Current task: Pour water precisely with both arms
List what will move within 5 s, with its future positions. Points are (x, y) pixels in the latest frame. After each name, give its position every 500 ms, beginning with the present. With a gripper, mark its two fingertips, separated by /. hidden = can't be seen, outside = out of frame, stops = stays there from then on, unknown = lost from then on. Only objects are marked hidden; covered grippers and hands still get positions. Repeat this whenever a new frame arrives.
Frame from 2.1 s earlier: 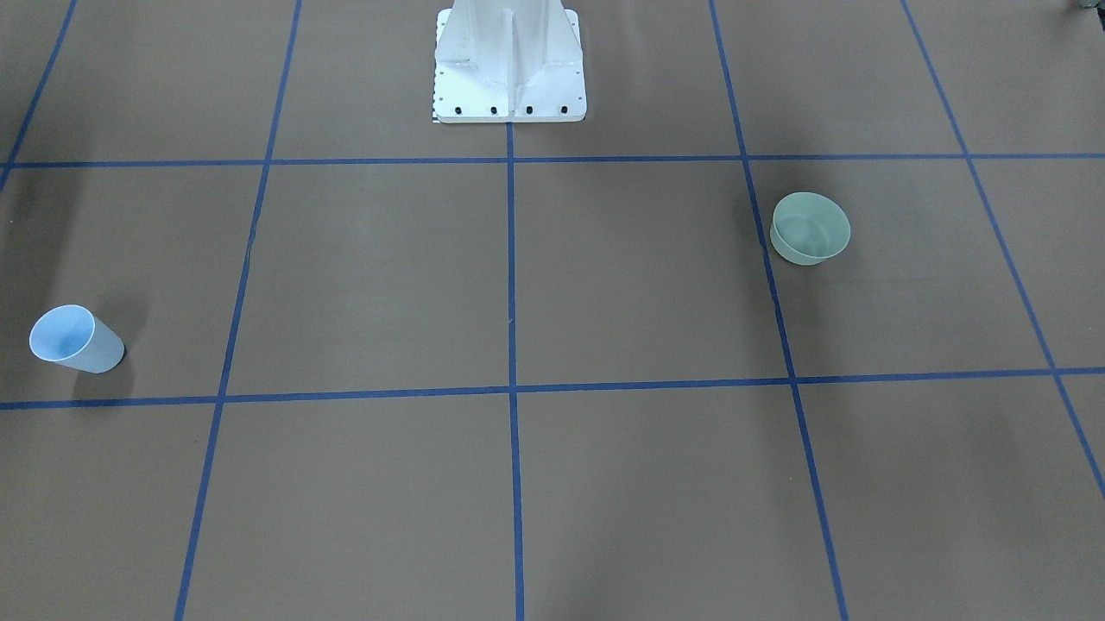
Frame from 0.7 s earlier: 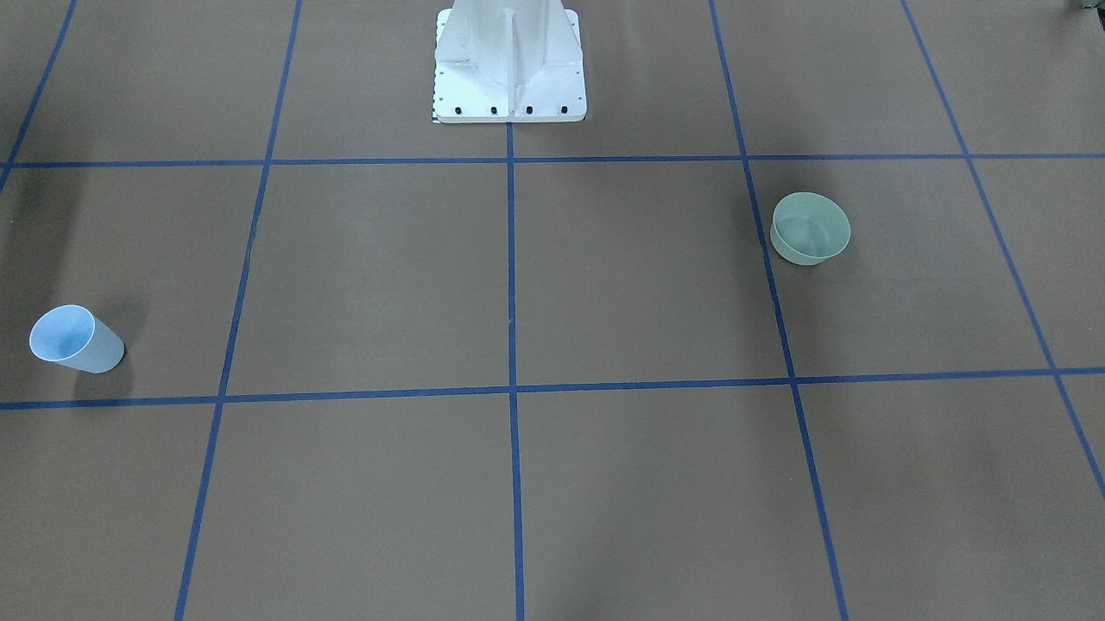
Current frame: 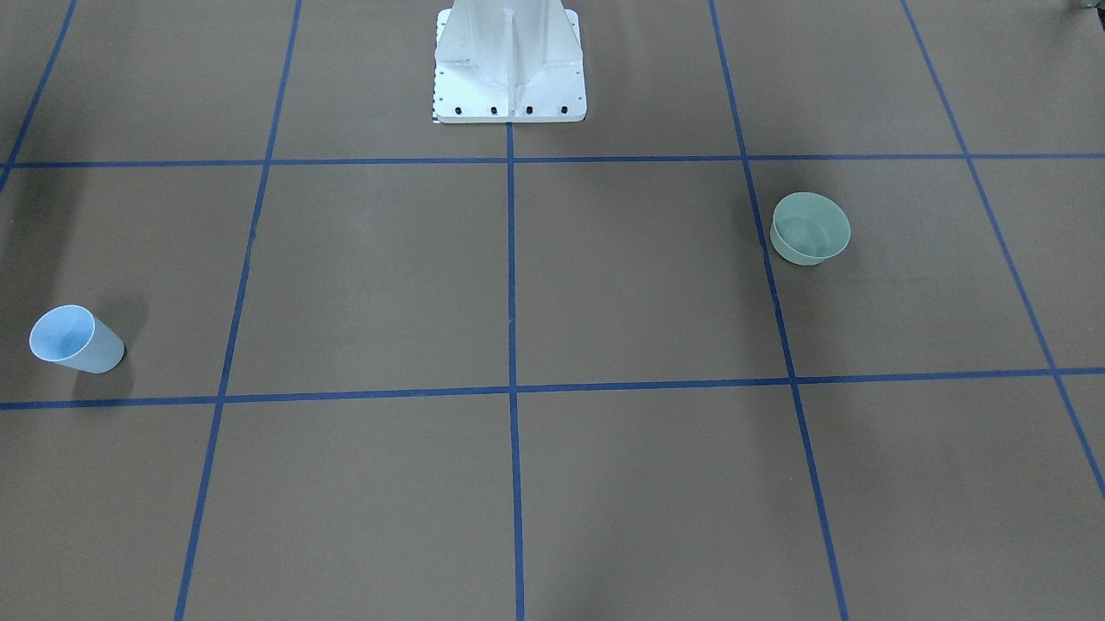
pale green bowl: (810, 228) (810, 228) (810, 228) (810, 228) (810, 228) (798, 226) (774, 222) (715, 237) (622, 267) (547, 293) (519, 304)
robot's left gripper: outside (1045, 285)/(985, 268) (934, 262)/(879, 252) (879, 230)/(825, 221) (858, 234)/(826, 229) (843, 238)/(833, 237) (820, 225)/(819, 225) (761, 242)/(760, 241) (678, 268)/(677, 268) (583, 296)/(581, 296) (551, 310)/(550, 309)

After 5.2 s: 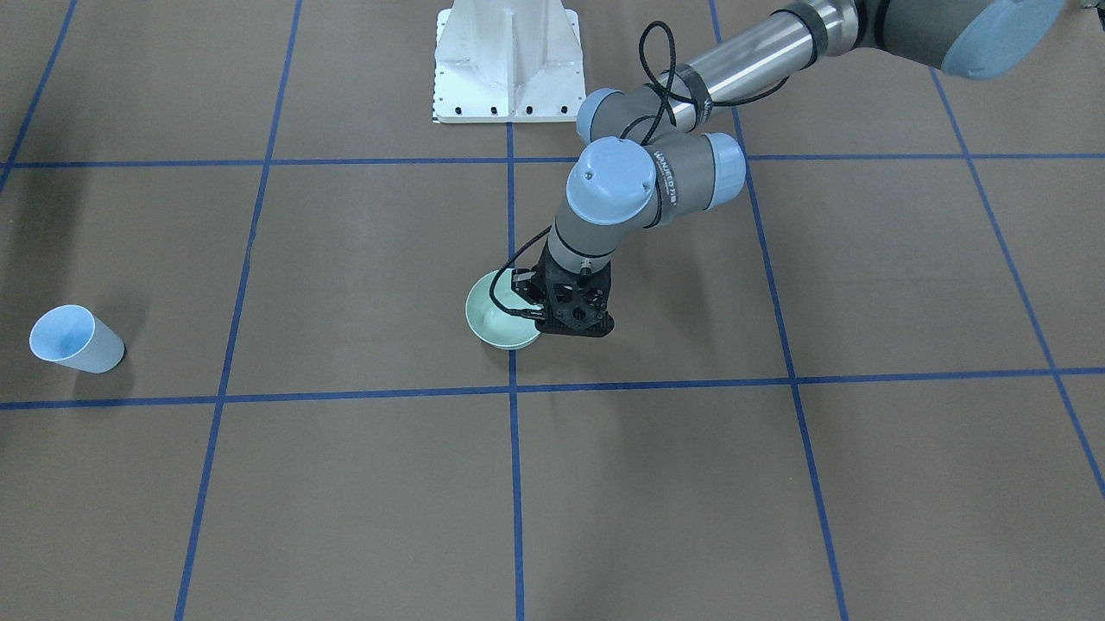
robot's left gripper: (549, 311)/(545, 310) (575, 313)/(526, 308) (678, 307)/(612, 298) (854, 301)/(784, 284) (993, 297)/(920, 277) (1015, 286)/(944, 268) stops
robot's right gripper: outside outside outside outside outside (43, 274)/outside (106, 282)/(49, 247) (129, 308)/(79, 271) (129, 329)/(83, 291) (134, 354)/(89, 315) (112, 373)/(68, 331)

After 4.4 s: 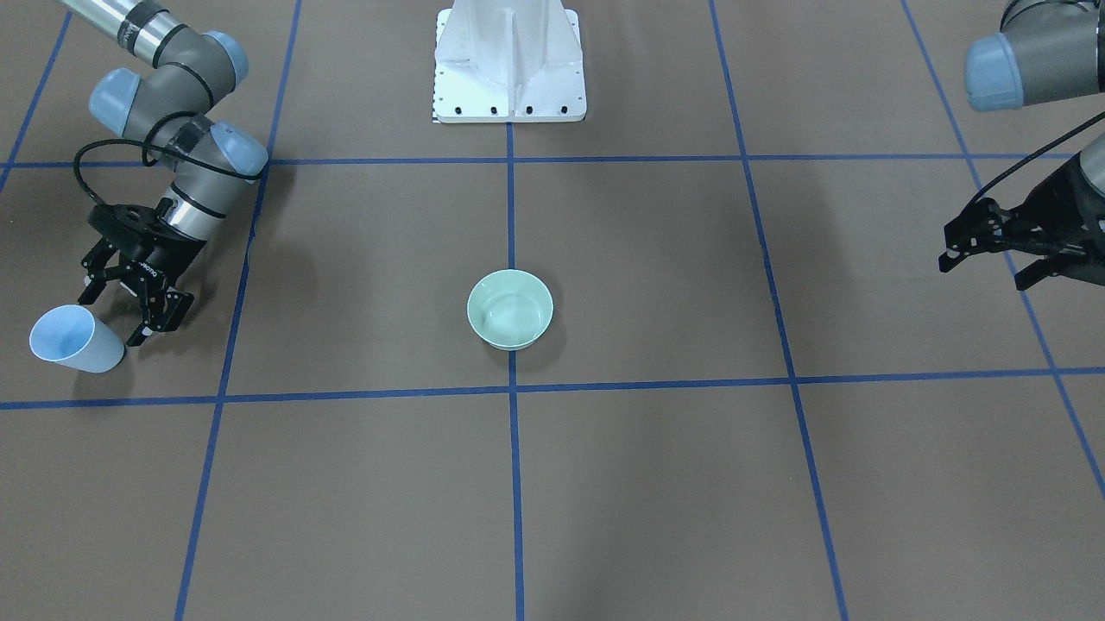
light blue cup: (76, 338) (70, 341) (65, 344) (65, 347) (91, 348) (117, 348) (171, 334) (240, 309) (303, 273) (348, 257) (379, 257)
robot's right gripper: (129, 343)/(84, 304) (122, 372)/(78, 331) (93, 376)/(50, 332) (65, 384)/(24, 340) (60, 384)/(27, 350) (112, 383)/(70, 355) (196, 370)/(147, 360) (283, 329)/(228, 336) (358, 274)/(313, 300) (376, 250)/(344, 288) (408, 251)/(379, 289)

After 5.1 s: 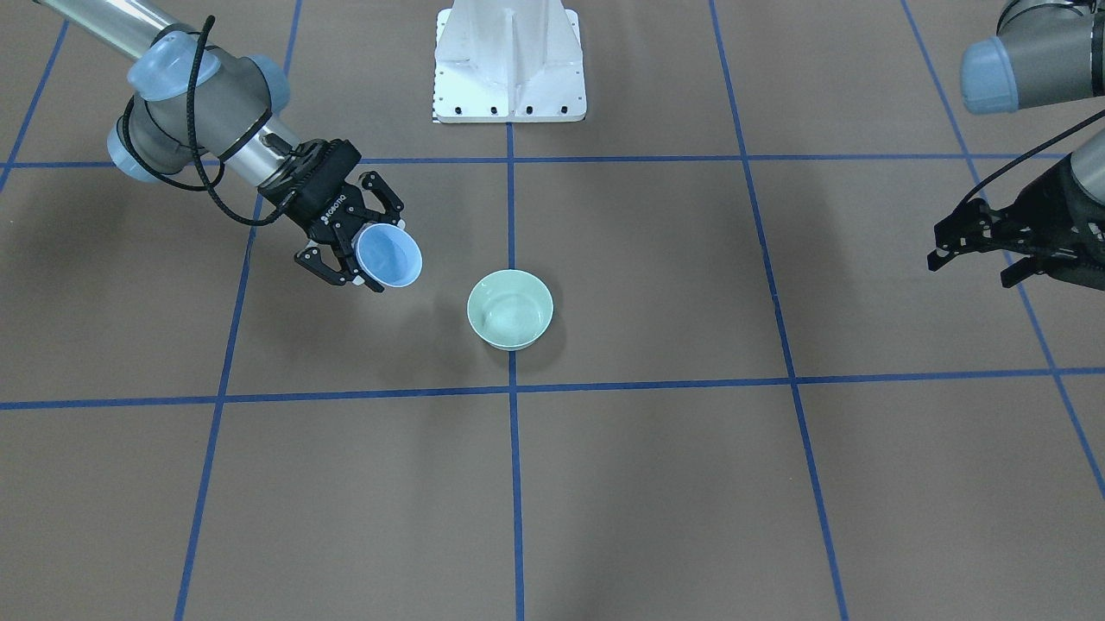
light blue cup: (383, 257) (414, 260) (445, 263) (460, 262) (470, 260) (476, 257) (479, 255) (482, 251) (487, 247) (492, 243) (450, 260)
robot's right gripper: (412, 252)/(383, 290) (442, 258)/(412, 296) (469, 260)/(439, 296) (480, 261)/(449, 295) (480, 260)/(450, 293) (492, 253)/(461, 286) (491, 252)/(460, 284) (495, 246)/(464, 278) (505, 236)/(470, 267) (518, 242)/(475, 271) (507, 271)/(456, 288)

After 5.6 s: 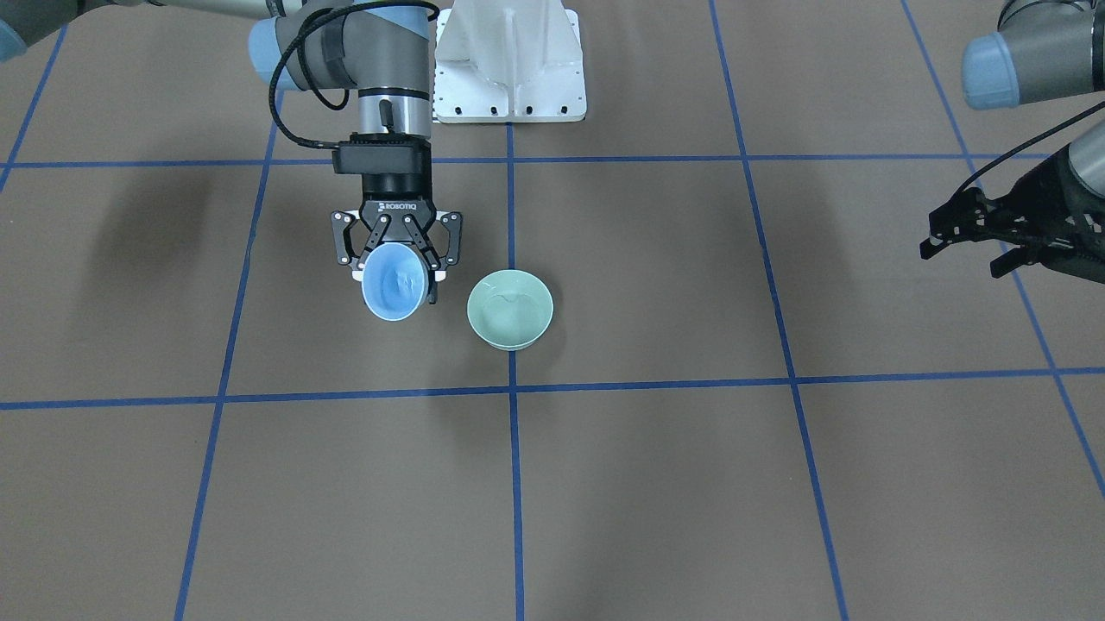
light blue cup: (395, 281) (295, 290) (194, 298) (93, 306) (74, 316) (65, 325) (67, 325) (80, 322) (88, 317) stops
robot's right gripper: (432, 306)/(375, 307) (322, 325)/(270, 316) (204, 339)/(155, 322) (108, 339)/(64, 316) (65, 353)/(25, 328) (74, 354)/(21, 321) (84, 352)/(31, 319) (126, 334)/(74, 305) (153, 314)/(100, 289) (180, 295)/(128, 274) (254, 290)/(196, 274)

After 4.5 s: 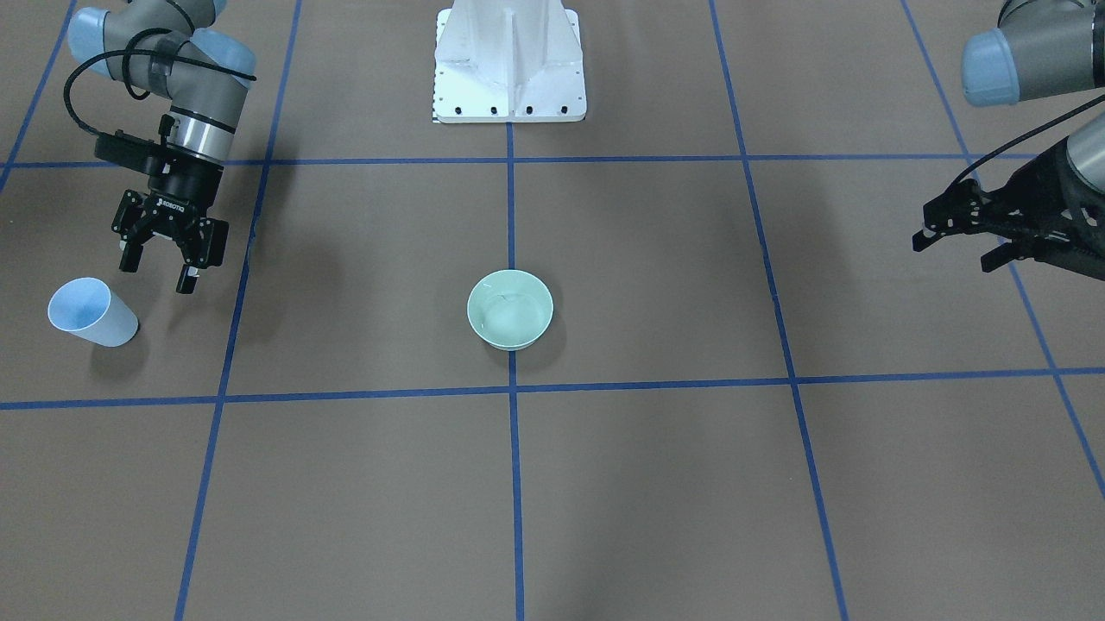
pale green bowl: (509, 309) (509, 309) (509, 309) (509, 309) (509, 309) (509, 309) (509, 309) (508, 309) (505, 310) (502, 310) (534, 321)
robot's left gripper: (980, 267)/(916, 246) (980, 266)/(916, 245) (974, 268)/(909, 249) (912, 284)/(842, 273) (767, 292)/(698, 286) (650, 288)/(582, 288) (595, 290)/(532, 295) (585, 301)/(524, 307) (577, 310)/(519, 314) (551, 312)/(536, 313) (550, 318)/(549, 318)
robot's right gripper: (181, 294)/(128, 274) (255, 290)/(197, 274) (205, 334)/(134, 316) (26, 370)/outside outside outside outside outside outside stops

